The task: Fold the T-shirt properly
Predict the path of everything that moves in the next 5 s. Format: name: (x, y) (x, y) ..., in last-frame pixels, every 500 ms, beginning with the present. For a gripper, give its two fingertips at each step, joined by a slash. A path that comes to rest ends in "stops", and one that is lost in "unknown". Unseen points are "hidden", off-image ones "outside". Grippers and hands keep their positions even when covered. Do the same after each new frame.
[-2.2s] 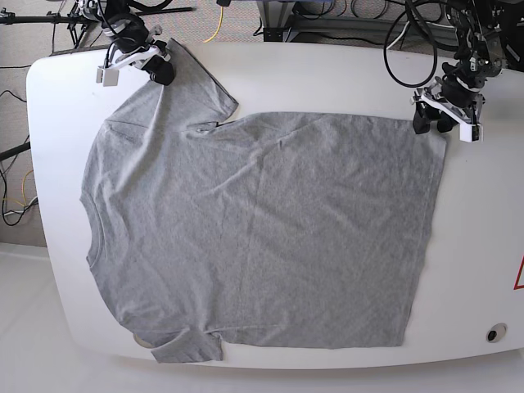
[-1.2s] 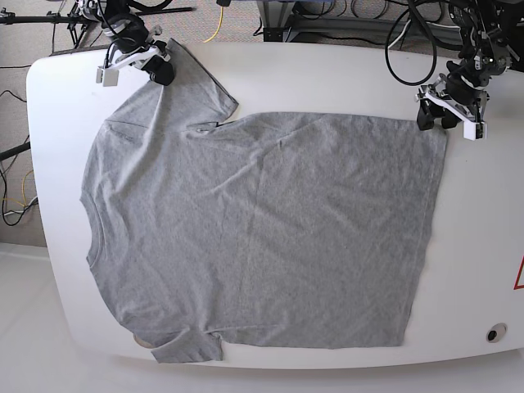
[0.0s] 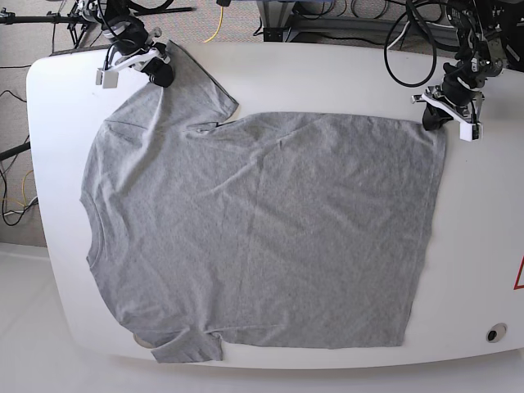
robot's left gripper: (431, 130)/(431, 130) (435, 135)/(431, 135) (434, 127)/(434, 127) (433, 110)/(433, 110) (462, 121)/(446, 121) (466, 124)/(448, 124) (462, 121)/(446, 122) (458, 124)/(442, 125) (449, 131)/(433, 133) (450, 132)/(435, 134) (469, 142)/(453, 144)
robot's right gripper: (167, 85)/(166, 85) (167, 85)/(166, 85) (165, 81)/(164, 80) (162, 80)/(161, 80) (161, 80)/(161, 80) (164, 82)/(163, 82) (161, 82)/(160, 82) (161, 84)/(161, 83) (167, 90)/(167, 90) (165, 95)/(164, 95) (167, 95)/(142, 88)

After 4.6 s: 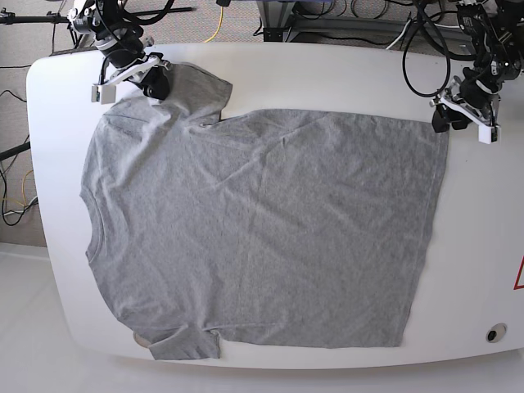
robot's left gripper: (456, 131)/(440, 133) (473, 142)/(457, 144) (477, 140)/(461, 143) (478, 137)/(462, 139) (481, 134)/(465, 136) (481, 134)/(465, 136) (479, 143)/(463, 146) (463, 135)/(448, 137) (456, 140)/(442, 143) (428, 147)/(414, 149) (424, 134)/(423, 134)
robot's right gripper: (164, 98)/(161, 97) (166, 94)/(141, 87) (144, 88)/(123, 80) (153, 92)/(134, 86) (174, 102)/(154, 97) (160, 95)/(159, 95) (159, 94)/(159, 94) (159, 93)/(159, 93) (159, 90)/(159, 90) stops

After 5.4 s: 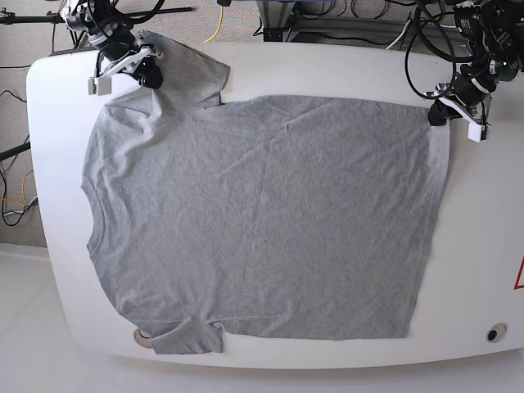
grey T-shirt: (254, 209) (257, 197) (259, 194) (258, 206) (257, 226) (256, 235) stops
robot's left gripper: (437, 125)/(436, 125) (445, 111)/(444, 111) (445, 108)/(444, 108) (452, 149)/(451, 149) (460, 179)/(459, 179) (445, 207)/(444, 207) (421, 195)/(420, 195) (432, 198)/(431, 198) (431, 208)/(430, 208) (436, 215)/(435, 215) (437, 219)/(436, 219)
robot's right gripper: (157, 87)/(156, 87) (153, 72)/(152, 72) (151, 76)/(150, 76) (144, 111)/(143, 111) (143, 146)/(142, 146) (151, 170)/(150, 170) (151, 179)/(151, 179) (138, 186)/(137, 186) (138, 184)/(138, 184) (139, 188)/(138, 188) (143, 190)/(133, 191)

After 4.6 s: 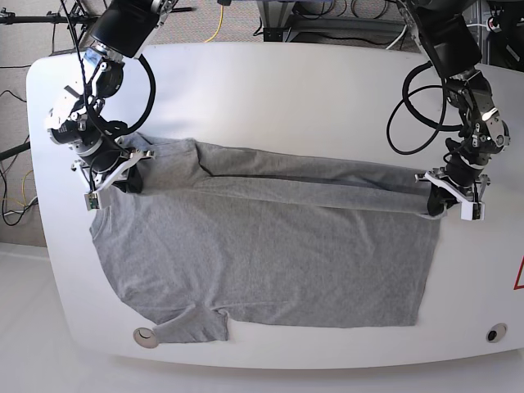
robot's left gripper: (436, 215)/(435, 215) (438, 217)/(434, 217) (455, 222)/(421, 221) (471, 204)/(436, 202) (486, 184)/(451, 184) (482, 176)/(448, 177) (482, 189)/(449, 191) (455, 199)/(421, 197) (453, 187)/(420, 188) (461, 188)/(429, 190) (455, 197)/(425, 199)
robot's right gripper: (138, 190)/(137, 190) (149, 189)/(127, 190) (146, 187)/(105, 191) (118, 159)/(79, 158) (118, 153)/(79, 150) (117, 148)/(93, 145) (107, 145)/(105, 145) stops

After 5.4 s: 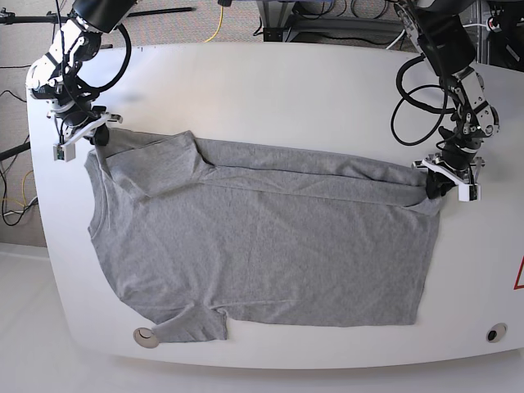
grey T-shirt: (253, 232) (255, 225) (256, 210) (256, 197) (259, 183) (260, 171) (261, 162) (263, 157) (268, 151) (276, 148) (278, 150)
robot's left gripper: (436, 195)/(433, 195) (440, 189)/(438, 189) (445, 169)/(444, 170) (446, 148)/(444, 148) (452, 127)/(450, 127) (455, 117)/(453, 117) (456, 100)/(454, 101) (456, 97)/(454, 97) (484, 91)/(471, 93) (496, 95)/(476, 97) (499, 109)/(478, 110)
robot's right gripper: (104, 145)/(103, 145) (105, 142)/(103, 141) (98, 122)/(97, 122) (88, 105)/(87, 105) (89, 96)/(88, 96) (91, 86)/(90, 86) (86, 73)/(85, 72) (86, 73)/(85, 72) (88, 69)/(74, 67) (91, 71)/(68, 67) (79, 87)/(54, 85)

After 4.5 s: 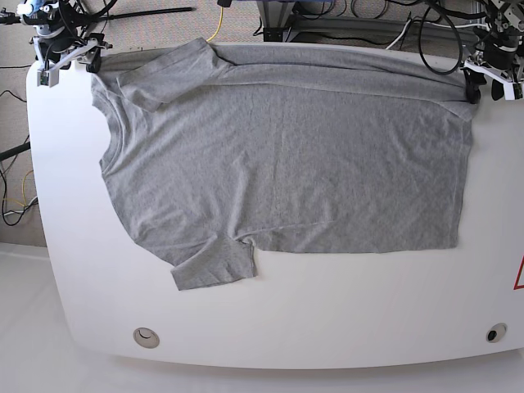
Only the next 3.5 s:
robot's left gripper: (496, 95)/(476, 97) (498, 107)/(477, 109) (514, 134)/(491, 135) (516, 139)/(493, 140) (498, 164)/(474, 162) (471, 190)/(446, 185) (474, 190)/(449, 185) (487, 181)/(462, 178)
robot's right gripper: (91, 70)/(68, 66) (80, 86)/(54, 83) (77, 99)/(51, 97) (79, 113)/(53, 110) (90, 134)/(62, 134) (94, 150)/(66, 150) (94, 144)/(67, 144) (95, 144)/(67, 144)

